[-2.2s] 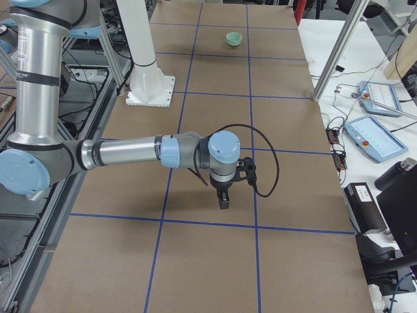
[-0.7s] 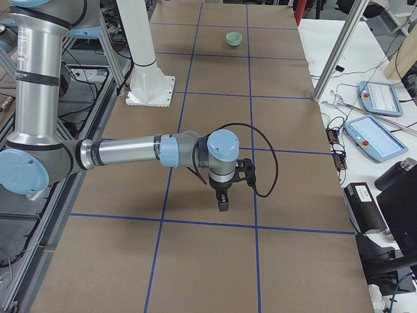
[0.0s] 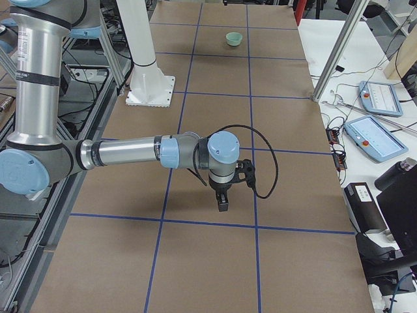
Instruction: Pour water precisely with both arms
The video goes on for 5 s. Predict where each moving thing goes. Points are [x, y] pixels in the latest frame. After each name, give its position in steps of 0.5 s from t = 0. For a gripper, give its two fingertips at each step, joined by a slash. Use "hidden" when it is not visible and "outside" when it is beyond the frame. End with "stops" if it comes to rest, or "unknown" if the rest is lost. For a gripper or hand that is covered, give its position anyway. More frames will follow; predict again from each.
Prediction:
pale green bowl: [234, 39] [234, 39] [234, 39] [234, 39] [235, 40] [235, 40] [238, 50] [238, 63] [236, 80] [235, 89] [236, 90]
robot's left gripper: [228, 1]/[226, 7] [233, 16]/[230, 21] [235, 26]/[233, 31] [236, 30]/[234, 35] [236, 33]/[234, 37] [237, 36]/[237, 36] [241, 40]/[241, 40] [232, 62]/[232, 62] [229, 79]/[229, 79] [231, 84]/[232, 85] [232, 84]/[232, 85]

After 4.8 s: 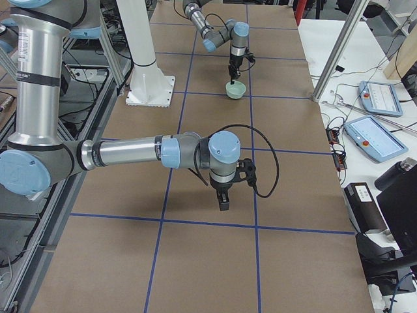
robot's left gripper: [232, 85]/[232, 85] [232, 84]/[232, 85] [230, 76]/[235, 81] [222, 60]/[227, 63] stops
robot's right gripper: [218, 183]/[222, 206] [219, 183]/[223, 205] [219, 180]/[223, 202] [215, 169]/[223, 188] [211, 154]/[220, 171] [210, 155]/[219, 171] [210, 160]/[219, 176] [209, 160]/[218, 176] [207, 164]/[218, 177] stops

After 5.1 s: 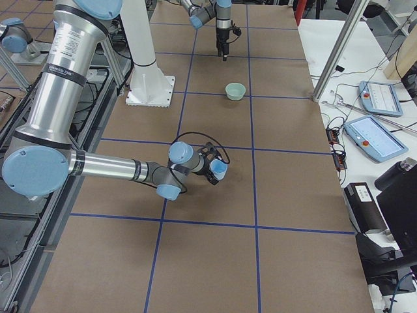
light blue cup: [219, 170] [219, 170] [219, 170] [219, 170] [219, 170] [219, 170] [219, 170] [219, 169] [221, 166] [225, 153] [231, 131]
robot's right gripper: [206, 167]/[216, 180] [208, 166]/[218, 179] [209, 164]/[219, 178] [211, 164]/[221, 178] [212, 164]/[222, 178] [213, 163]/[223, 177] [214, 164]/[224, 178] [215, 163]/[224, 176] [217, 163]/[224, 173] [220, 155]/[228, 165] [230, 128]/[237, 137]

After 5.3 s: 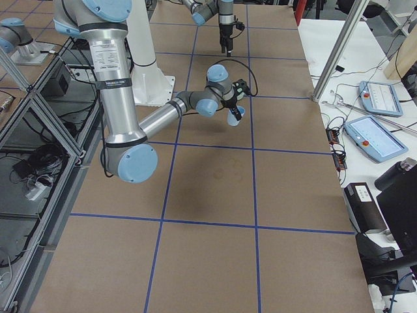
light blue cup: [235, 115] [231, 101] [228, 87] [230, 86] [233, 85] [236, 84] [238, 83] [239, 82] stops
robot's left gripper: [224, 54]/[228, 58] [226, 53]/[231, 57] [226, 52]/[231, 56] [225, 47]/[228, 51] [225, 44]/[227, 49] stops
robot's right gripper: [233, 111]/[238, 120] [225, 93]/[231, 100] [226, 85]/[233, 89] [229, 85]/[236, 87] [230, 85]/[238, 88] [233, 84]/[242, 85] [233, 85]/[244, 83] [233, 87]/[243, 83] [235, 85]/[246, 81] [237, 84]/[248, 79] [237, 83]/[248, 78]

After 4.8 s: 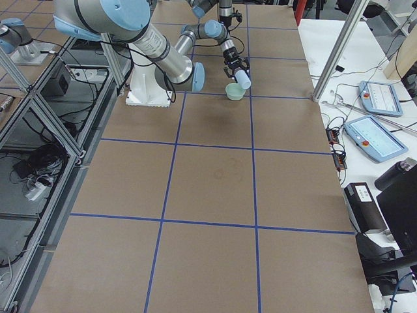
light blue cup: [242, 79] [242, 88] [242, 98] [240, 115] [236, 139] [232, 163] [229, 167] [225, 167] stops
robot's right gripper: [237, 84]/[248, 79] [237, 85]/[248, 80] [236, 95]/[246, 93] [238, 108]/[247, 112] [233, 131]/[240, 139] [229, 160]/[236, 171] [227, 168]/[233, 179] [221, 162]/[228, 173] stops

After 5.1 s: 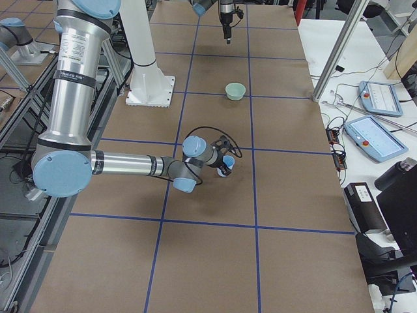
robot's left gripper: [226, 40]/[228, 45] [226, 40]/[228, 45] [226, 40]/[228, 45] [226, 40]/[228, 45] [226, 40]/[228, 45] [226, 40]/[228, 44] [227, 44]/[230, 49] [230, 62]/[233, 68] [230, 76]/[233, 83] [232, 84]/[234, 88] [234, 84]/[234, 84]
robot's right gripper: [222, 161]/[229, 171] [222, 162]/[230, 172] [222, 163]/[229, 173] [219, 161]/[229, 175] [213, 162]/[223, 177] [207, 167]/[216, 183] [221, 173]/[227, 192] [230, 176]/[234, 196] [236, 177]/[243, 198] stops

